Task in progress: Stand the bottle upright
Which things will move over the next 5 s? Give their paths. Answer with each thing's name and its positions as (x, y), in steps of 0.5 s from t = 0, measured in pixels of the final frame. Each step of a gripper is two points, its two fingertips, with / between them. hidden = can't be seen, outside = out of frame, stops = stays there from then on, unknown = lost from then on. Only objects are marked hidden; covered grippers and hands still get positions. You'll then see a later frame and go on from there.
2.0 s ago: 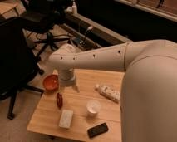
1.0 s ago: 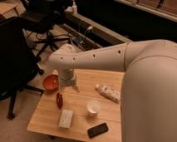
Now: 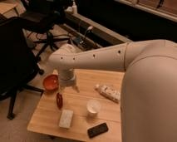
robot's right gripper: (62, 93)/(80, 92) (67, 89)/(83, 84) (82, 84)/(93, 74) (87, 83)/(96, 72) (90, 82)/(98, 70) (92, 85)/(99, 74) (94, 88)/(101, 77) (94, 89)/(102, 79) (93, 91)/(100, 81) (94, 92)/(100, 82) (95, 91)/(101, 83)

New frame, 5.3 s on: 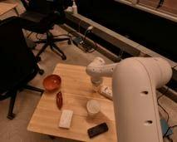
white labeled plastic bottle: (109, 93) (109, 93) hidden hidden hidden hidden hidden hidden (101, 88) (100, 87) (96, 85)
robot's right gripper: (95, 91)/(100, 83) (95, 92)/(100, 83) (96, 92)/(100, 82) (95, 91)/(100, 82) (95, 91)/(100, 83) (97, 89)/(99, 85) (97, 89)/(99, 84) (95, 87)/(97, 82) (92, 86)/(95, 81) (88, 83)/(90, 79) (85, 79)/(87, 75)

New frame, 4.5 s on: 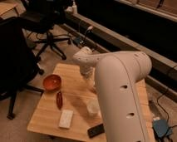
white labeled plastic bottle: (100, 87) (96, 85) (93, 82) (91, 80) (89, 79) (87, 78) (85, 77) stops
robot's right gripper: (88, 83)/(90, 79) (85, 79)/(87, 75) (82, 73)/(85, 69) (81, 69)/(82, 68) (80, 68)/(81, 67) (80, 66)/(81, 65) (79, 67)/(80, 66) (80, 66)/(81, 65) (77, 70)/(84, 62) (76, 72)/(87, 60) (77, 74)/(88, 62)

